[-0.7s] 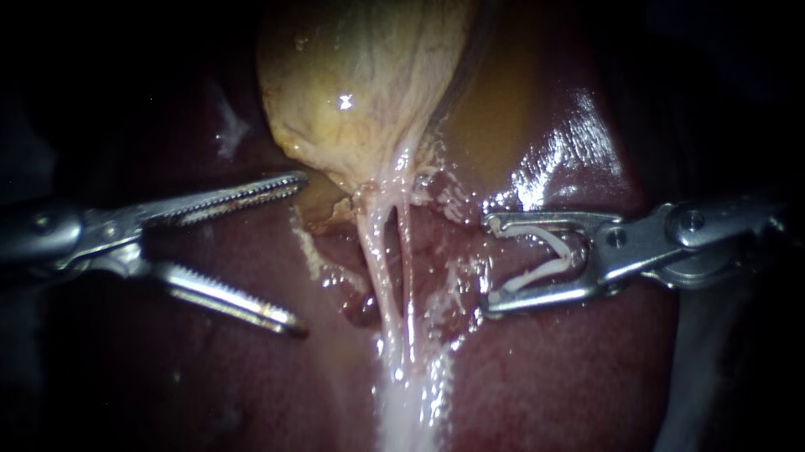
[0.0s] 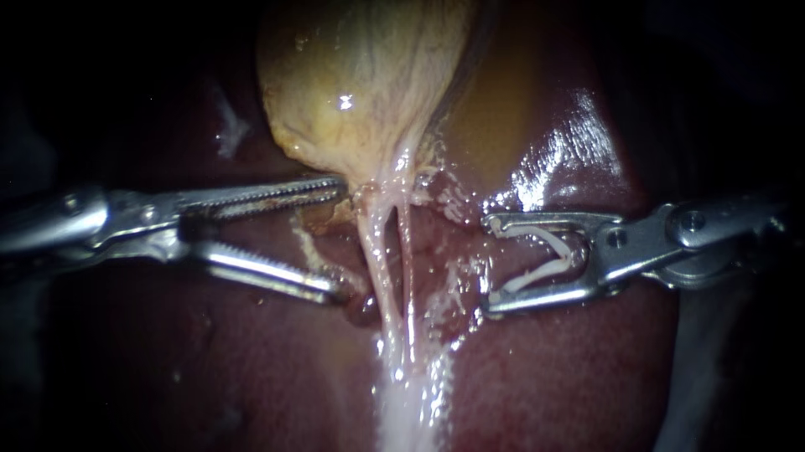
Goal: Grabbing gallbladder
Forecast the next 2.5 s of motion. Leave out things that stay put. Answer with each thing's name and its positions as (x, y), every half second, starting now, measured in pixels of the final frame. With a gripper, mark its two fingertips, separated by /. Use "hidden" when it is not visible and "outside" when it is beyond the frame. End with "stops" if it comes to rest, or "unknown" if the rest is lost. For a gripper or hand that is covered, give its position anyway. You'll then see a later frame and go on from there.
left gripper: (345, 187)/(347, 295) (354, 190)/(355, 260) (363, 193)/(364, 226) (359, 195)/(359, 206) (342, 180)/(342, 192) (336, 157)/(336, 168)

